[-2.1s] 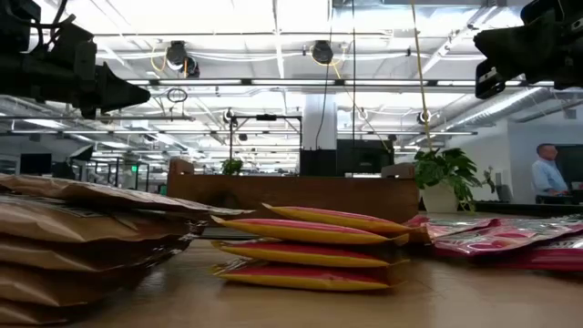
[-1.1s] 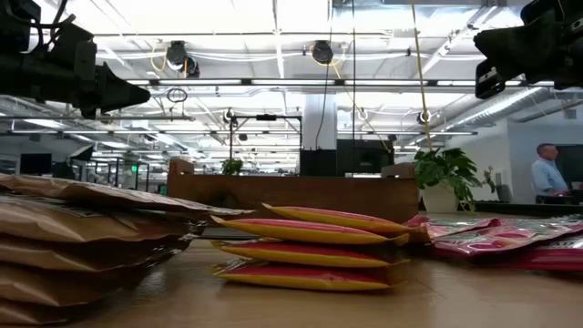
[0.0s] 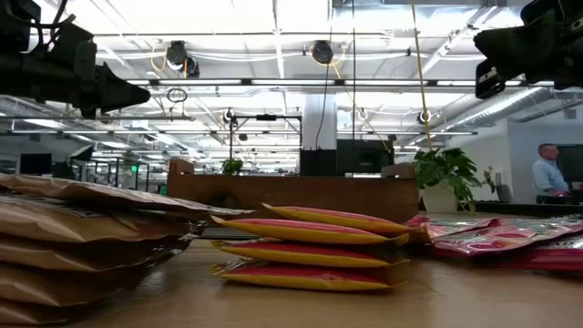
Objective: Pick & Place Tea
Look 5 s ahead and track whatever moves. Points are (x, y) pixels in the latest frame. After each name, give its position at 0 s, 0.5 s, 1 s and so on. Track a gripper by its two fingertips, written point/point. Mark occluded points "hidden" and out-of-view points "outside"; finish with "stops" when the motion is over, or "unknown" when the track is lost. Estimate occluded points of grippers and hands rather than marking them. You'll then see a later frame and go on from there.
robot's left gripper: (151, 98)/(151, 96) (151, 98)/(152, 96) (151, 98)/(151, 96) (151, 98)/(152, 96) (151, 98)/(152, 96) (151, 98)/(152, 96) (151, 98)/(152, 96) (151, 94)/(152, 93) (152, 98)/(153, 95) (175, 75)/(174, 72) (309, 36)/(309, 36)

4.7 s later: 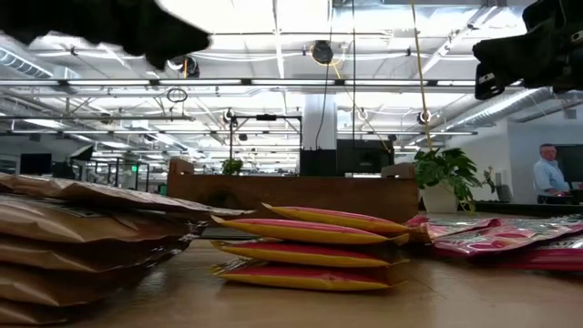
pink strawberry tea packet: (537, 228) (537, 228) (537, 228) (537, 228) (537, 228) (537, 228) (537, 228) (541, 227) (547, 225) (533, 157) (407, 118)
robot's left gripper: (218, 40)/(216, 38) (333, 52)/(333, 52) outside (329, 8)/(329, 8) (328, 21)/(328, 18) (328, 21)/(329, 18) (327, 22)/(328, 19) (327, 22)/(327, 20) (313, 39)/(313, 38) (260, 48)/(260, 47) (235, 41)/(235, 41)
robot's right gripper: (476, 71)/(476, 71) (486, 62)/(486, 62) (557, 104)/(557, 104) outside outside/(580, 206) outside outside outside outside (530, 124)/(530, 124) (408, 86)/(408, 86)

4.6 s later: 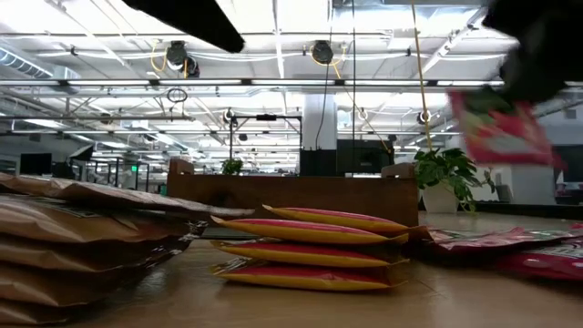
pink strawberry tea packet: (503, 128) (383, 116) (351, 168) (353, 178) (355, 182) (352, 187) stops
robot's left gripper: (245, 49)/(245, 49) (232, 37)/(232, 37) (232, 38)/(232, 38) (230, 39)/(230, 39) (229, 42)/(229, 42) (227, 77)/(228, 78) (191, 160)/(191, 160) (186, 201)/(187, 201) (192, 184)/(192, 184) (254, 103)/(254, 102) (310, 179)/(310, 178)
robot's right gripper: (498, 96)/(498, 96) (389, 93)/(389, 93) (353, 147)/(353, 147) (356, 155)/(356, 155) (370, 169)/(370, 169) (376, 134)/(376, 132) (392, 155)/(392, 155) (391, 164)/(391, 164) (396, 136)/(396, 136) (391, 75)/(391, 75) (346, 154)/(345, 155)

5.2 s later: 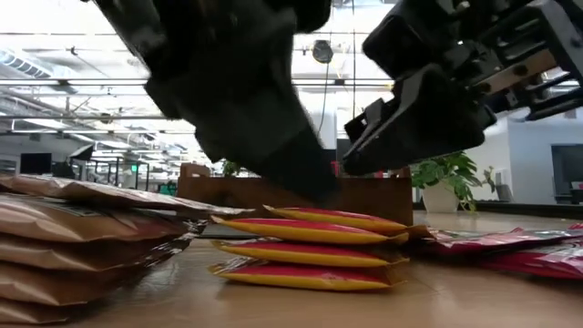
yellow and red mango tea packet: (342, 220) (352, 187) (361, 192) (365, 192) (369, 194) (371, 188) (368, 177) hidden hidden hidden hidden
tan tea packet: (118, 197) (111, 197) (118, 203) (121, 204) (126, 207) (136, 210) (140, 211) (149, 213) stops
robot's left gripper: (329, 206)/(330, 205) (299, 253)/(300, 253) (298, 260)/(298, 260) (304, 257)/(304, 257) (314, 253)/(314, 253) (322, 250)/(323, 250) (332, 190)/(337, 188) outside outside outside (350, 14)/outside
robot's right gripper: (347, 170)/(339, 174) (377, 192)/(357, 201) (432, 161)/(388, 155) (477, 170)/(409, 155) (451, 182)/(409, 168) (424, 204)/(418, 202) (372, 178)/(372, 178) outside outside outside outside

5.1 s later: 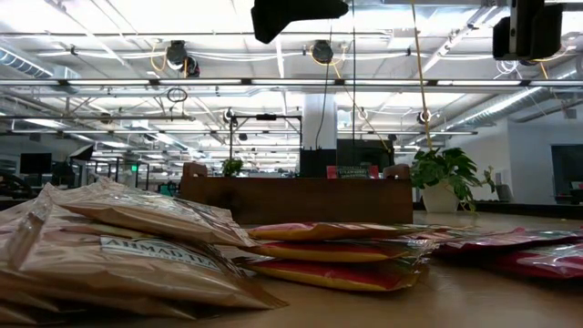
yellow and red mango tea packet: hidden hidden (384, 18) (343, 58) (316, 70) (312, 63) (312, 65) (313, 67) (321, 104) (300, 138) (292, 164)
robot's left gripper: (350, 13)/outside (367, 2)/outside (364, 3)/(364, 2) (323, 56)/(323, 56) (304, 56)/(304, 56) (303, 51)/(303, 51) (303, 53)/(303, 53) (304, 57)/(305, 56) (271, 49)/(277, 45) (224, 24)/(227, 16) (192, 4)/outside
robot's right gripper: outside outside outside (398, 25)/(396, 9) outside/(397, 6) (347, 34)/(337, 52) (323, 28)/(317, 41) (317, 44)/(317, 44) (324, 84)/(324, 84) (301, 120)/(301, 120) (294, 147)/(294, 147)

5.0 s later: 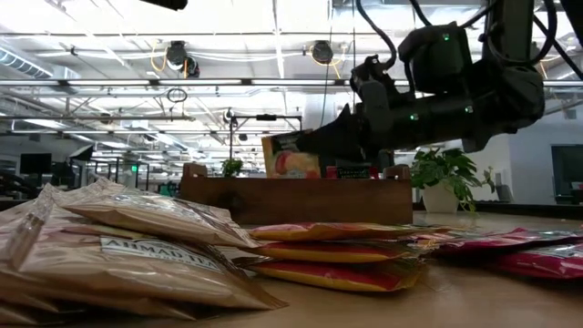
yellow and red mango tea packet: (292, 164) (294, 177) (296, 190) (296, 190) (296, 190) (296, 190) (296, 190) hidden hidden hidden hidden
tan tea packet: (150, 213) (150, 213) (150, 213) (150, 213) (150, 213) (150, 213) (150, 213) (159, 216) (171, 219) (188, 222) (203, 224)
robot's left gripper: (192, 4)/outside (197, 1)/outside (196, 3)/outside (186, 35)/(179, 11) (143, 43)/outside outside (110, 0)/outside (102, 102)/(99, 100) (132, 190)/(130, 189) (128, 232)/(127, 232) (144, 242)/(143, 242)
robot's right gripper: (294, 147)/(294, 147) (296, 158)/(296, 159) (295, 141)/(298, 143) (341, 108)/(331, 110) (376, 138)/(361, 139) (311, 124)/(301, 125) (351, 107)/(323, 114) (212, 150)/(195, 152) (225, 190)/(211, 194) (229, 201)/(217, 205) (237, 197)/(223, 206)

